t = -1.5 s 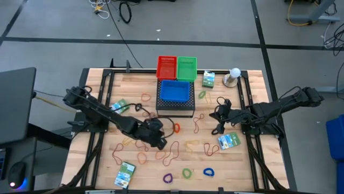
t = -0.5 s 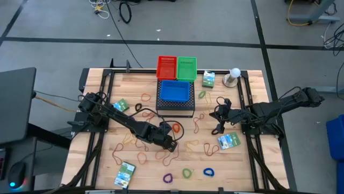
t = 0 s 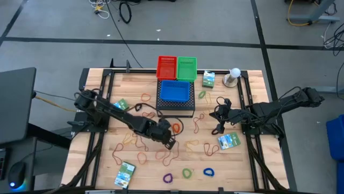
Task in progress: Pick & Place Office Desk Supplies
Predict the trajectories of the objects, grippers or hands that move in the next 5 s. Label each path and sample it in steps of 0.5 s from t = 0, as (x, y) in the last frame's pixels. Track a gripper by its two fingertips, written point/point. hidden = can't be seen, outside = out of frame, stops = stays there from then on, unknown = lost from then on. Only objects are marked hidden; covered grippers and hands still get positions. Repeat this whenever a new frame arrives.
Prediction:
red rubber band: (159, 133) (159, 132) (158, 132) (156, 130) (152, 128) (148, 122) (145, 116) (149, 114) (152, 111) stops
robot's left gripper: (169, 138)/(169, 138) (159, 135)/(160, 136) (148, 129)/(153, 130) (149, 132)/(152, 133) (155, 133)/(155, 133) (145, 119)/(145, 119) (146, 111)/(146, 111) (154, 102)/(154, 102) stops
robot's right gripper: (209, 115)/(209, 114) (209, 114)/(209, 113) (209, 113)/(209, 113) (209, 112)/(209, 112) (208, 111)/(208, 111) (201, 112)/(202, 112) (172, 112)/(173, 108) (163, 103)/(164, 97) (159, 105)/(160, 99) (159, 102)/(160, 96) (158, 102)/(159, 98)

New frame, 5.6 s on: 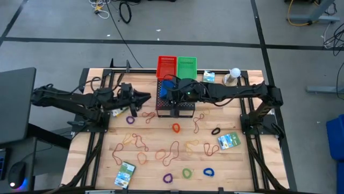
red rubber band: (160, 105) (168, 87) (182, 61) (183, 64) (184, 67) (185, 69) stops
robot's left gripper: (150, 93)/(151, 96) (143, 91)/(143, 91) (143, 90)/(143, 90) (143, 91)/(143, 91) (144, 91)/(144, 91) (144, 91)/(144, 91) (143, 90)/(143, 90) (143, 90)/(143, 90) (144, 90)/(144, 91) (144, 92)/(144, 92) (144, 93)/(145, 94)
robot's right gripper: (160, 99)/(160, 99) (169, 76)/(169, 76) (189, 45)/(189, 45) (191, 60)/(191, 60) (192, 59)/(193, 59) (192, 59)/(192, 59) (189, 61)/(191, 61) (186, 63)/(192, 61) (201, 75)/(201, 74) (204, 109)/(204, 109) (216, 135)/(216, 134)

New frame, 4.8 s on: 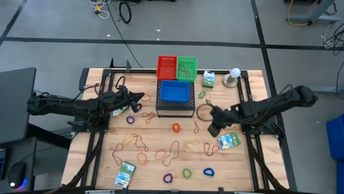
purple hair tie: (130, 120) (130, 120) (130, 120) (130, 120) hidden hidden hidden (138, 116) (140, 113) hidden hidden
robot's left gripper: (144, 93)/(144, 93) (146, 100)/(146, 100) (144, 123)/(144, 123) (137, 142)/(138, 144) (134, 127)/(134, 127) (130, 122)/(132, 125) (130, 122)/(132, 125) (137, 124)/(137, 125) (150, 104)/(150, 104) (174, 92)/(174, 92) (179, 93)/(179, 95)
robot's right gripper: (210, 127)/(210, 127) (216, 138)/(216, 137) (212, 135)/(213, 133) (211, 133)/(212, 132) (211, 133)/(211, 132) (209, 131)/(210, 129) (207, 129)/(208, 128) stops

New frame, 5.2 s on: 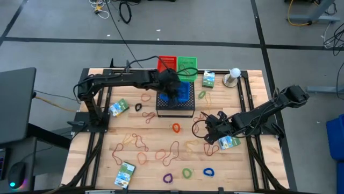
robot's left gripper: (178, 92)/(179, 95) (168, 81)/(169, 82) (154, 93)/(154, 94) (151, 102)/(151, 102) (149, 106)/(149, 106) stops
robot's right gripper: (206, 128)/(206, 127) (205, 128)/(206, 126) (206, 126)/(206, 126) (203, 129)/(203, 129) (208, 136)/(208, 136) (222, 147)/(227, 143) (220, 145)/(227, 141) (224, 143)/(225, 143) (220, 144)/(220, 144) (202, 140)/(202, 140) (182, 137)/(182, 137)

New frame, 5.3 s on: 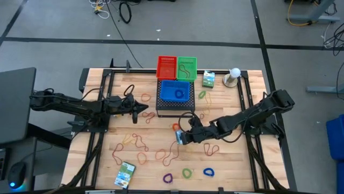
robot's right gripper: (181, 138)/(181, 138) (184, 138)/(184, 138) (183, 135)/(183, 135) (182, 135)/(185, 135) (182, 135)/(187, 134) (184, 133)/(189, 132) (183, 133)/(189, 132) (183, 134)/(190, 132) (183, 134)/(190, 132) (184, 130)/(191, 128) (181, 137)/(189, 133)

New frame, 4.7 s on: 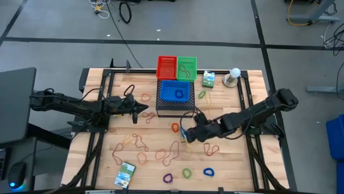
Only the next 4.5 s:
blue and green staple box: (186, 134) (186, 133) (184, 133) (173, 129) (161, 129) (158, 127) stops
robot's left gripper: (148, 106)/(149, 107) (149, 108)/(149, 108) (149, 109)/(149, 109) (144, 104)/(144, 104) (141, 105)/(141, 105) (141, 105)/(141, 105) (141, 107)/(141, 107) (142, 110)/(142, 111) (138, 111)/(138, 112) (151, 119)/(151, 121)
robot's right gripper: (184, 132)/(192, 129) (179, 138)/(188, 135) (181, 138)/(186, 136) (172, 136)/(175, 133) (162, 131)/(162, 127) (160, 128)/(160, 125) (161, 131)/(161, 126) (159, 131)/(161, 122) (178, 120)/(179, 119) (197, 116)/(197, 115)

